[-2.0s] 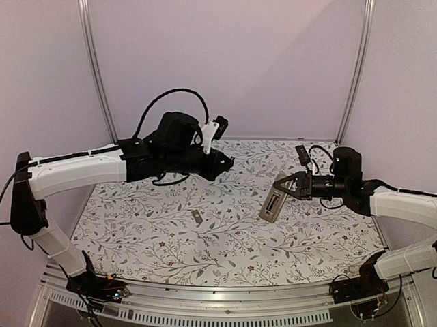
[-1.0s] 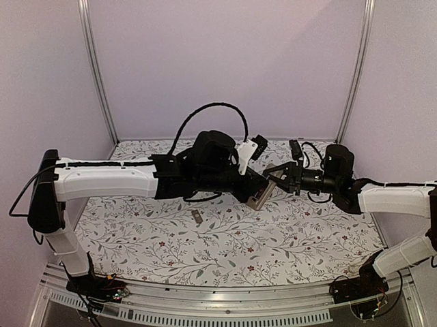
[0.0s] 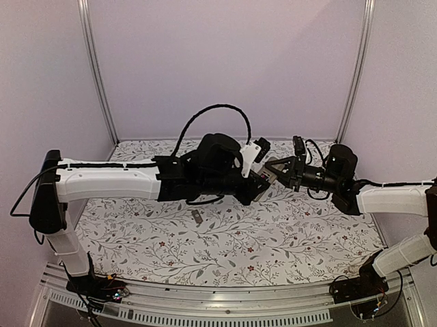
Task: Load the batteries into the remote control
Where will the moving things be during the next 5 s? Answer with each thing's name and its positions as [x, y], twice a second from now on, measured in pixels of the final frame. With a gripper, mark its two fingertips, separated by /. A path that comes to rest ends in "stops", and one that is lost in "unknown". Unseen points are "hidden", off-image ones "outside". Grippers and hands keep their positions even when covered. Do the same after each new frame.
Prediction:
grey remote control: [264, 180] [264, 181] [264, 183] [264, 181] [263, 181] [261, 183] [261, 174] [260, 172] stops
purple battery: [262, 181] [261, 183] [261, 185] hidden hidden [259, 185] [259, 176] [258, 174] stops
purple battery: hidden hidden hidden hidden hidden [257, 184] [257, 175] [256, 173] stops
robot's left gripper: [263, 182]/[268, 185] [263, 183]/[265, 185] [263, 175]/[266, 176] [263, 171]/[267, 174] [262, 171]/[270, 175] [233, 156]/[259, 163] [228, 178]/[248, 169] [243, 180]/[261, 167] [250, 182]/[264, 169] [253, 181]/[264, 170] [256, 179]/[264, 170]
robot's right gripper: [266, 166]/[266, 169] [265, 168]/[266, 171] [264, 169]/[265, 172] [265, 167]/[264, 170] [265, 167]/[265, 170] [265, 169]/[265, 172] [266, 160]/[267, 163] [264, 158]/[265, 161] stops

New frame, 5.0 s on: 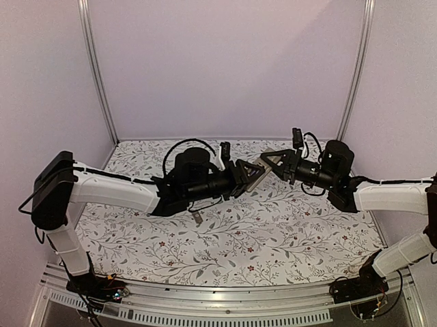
grey remote control: [259, 170] [260, 169] [260, 169] [259, 170] [259, 169] [259, 170] [261, 168] [263, 175] [259, 196] [251, 214] [237, 225]
purple battery: [257, 173] [258, 171] [258, 172] [257, 172] [257, 172] [257, 173] [259, 171] [261, 178] [257, 199] [249, 217] [235, 228]
purple battery: [255, 172] [256, 170] [256, 171] [255, 171] [255, 171] [255, 171] [257, 170] [259, 177] [255, 198] [247, 216] [233, 228]
robot's left gripper: [256, 179]/[263, 170] [257, 177]/[262, 169] [253, 174]/[262, 164] [253, 173]/[260, 166] [253, 173]/[259, 167] [249, 176]/[258, 169] [246, 178]/[256, 172] [226, 166]/[248, 164] [192, 192]/[213, 196] [186, 203]/[208, 205] [181, 206]/[202, 208]
robot's right gripper: [262, 156]/[262, 159] [263, 154]/[263, 157] [262, 155]/[262, 158] [261, 156]/[262, 158] [263, 155]/[263, 158] [263, 155]/[263, 157] [265, 153]/[266, 156] [267, 160]/[268, 163] [269, 177]/[271, 179] [243, 202]/[245, 204] [234, 212]/[238, 215]

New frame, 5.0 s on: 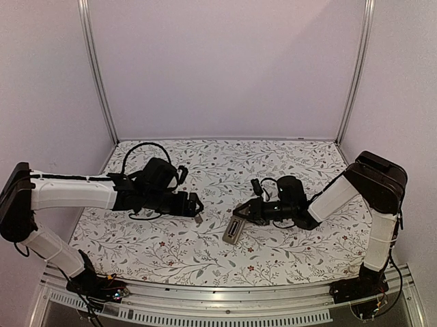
grey remote control: [237, 225] [241, 229] [245, 229] [250, 229] [249, 230] [250, 231] [250, 231] [248, 233] [245, 236] stops
grey battery cover: [197, 217] [197, 217] [197, 217] [197, 217] hidden hidden hidden hidden [204, 207] [221, 199] [234, 217]
purple battery: [235, 228] [238, 231] [243, 231] [247, 230] [248, 232] [249, 232] [249, 232] [246, 234] [241, 236] stops
purple battery: [233, 228] [236, 230] [241, 230] [246, 229] [246, 231] [247, 231] [247, 231] [245, 232] [240, 234] stops
robot's left gripper: [181, 206]/[202, 208] [179, 204]/[201, 205] [177, 203]/[200, 206] [193, 210]/[202, 215] [199, 219]/[204, 223] [201, 223]/[203, 225] [203, 224]/[203, 224] [202, 220]/[202, 220] [208, 206]/[208, 206] [220, 199]/[220, 199] [226, 216]/[226, 216]
robot's right gripper: [234, 212]/[238, 215] [244, 217]/[252, 221] [258, 220]/[275, 219] [257, 222]/[271, 220] [253, 225]/[267, 224] [256, 213]/[270, 213] [250, 213]/[263, 212] [253, 223]/[265, 223] [256, 226]/[267, 225] [262, 199]/[266, 188] [255, 213]/[250, 196]

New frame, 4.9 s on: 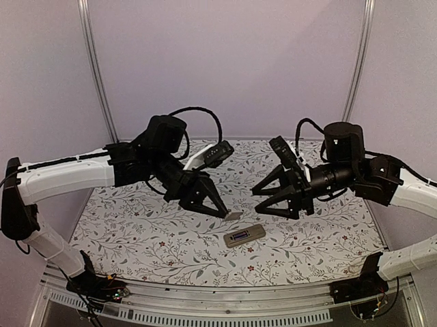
grey battery cover: [233, 216] [237, 220] [238, 222] [237, 219] [236, 212] [236, 228] hidden hidden [236, 228] [237, 227] [238, 233]
robot's left gripper: [225, 216]/[225, 216] [226, 222]/[226, 222] [230, 219]/[230, 219] [240, 201]/[220, 212] [209, 175]/[210, 208] [224, 209]/[220, 236] [229, 221]/[225, 238] [230, 226]/[227, 235] [229, 227]/[229, 235] [229, 224]/[232, 230] [232, 235]/[235, 240]
robot's right gripper: [256, 210]/[253, 192] [250, 225]/[245, 211] [247, 225]/[245, 220] [245, 223]/[245, 223] [245, 214]/[245, 214] [240, 227]/[240, 227] [238, 230]/[238, 230] [239, 232]/[238, 231] [267, 187]/[276, 189] [278, 170]/[295, 173] [276, 183]/[289, 191]

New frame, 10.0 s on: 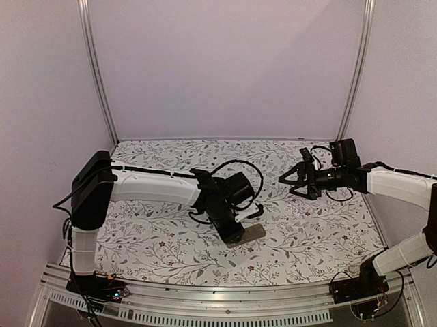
grey remote control: [244, 236] [244, 236] [244, 236] [244, 236] [244, 235] [244, 235] [244, 235] [244, 235] [244, 235] [242, 230] [259, 197]
grey battery cover: [240, 236] [240, 236] [240, 236] [240, 236] [240, 235] [240, 235] [240, 235] [240, 236] [240, 236] [238, 231] [255, 200]
robot's left gripper: [233, 232]/[238, 242] [227, 215]/[240, 233] [216, 212]/[233, 231] [219, 218]/[236, 237] [218, 219]/[234, 238] [215, 221]/[231, 240] [217, 216]/[233, 237] [229, 220]/[244, 239] [238, 232]/[247, 244] [236, 230]/[244, 239] [256, 193]/[260, 201]
robot's right gripper: [280, 179]/[290, 190] [280, 179]/[290, 191] [280, 179]/[290, 191] [280, 180]/[290, 191] [280, 180]/[290, 191] [280, 180]/[290, 191] [280, 179]/[290, 191] [290, 168]/[300, 178] [293, 171]/[303, 181] [295, 170]/[304, 179] [281, 166]/[282, 169]

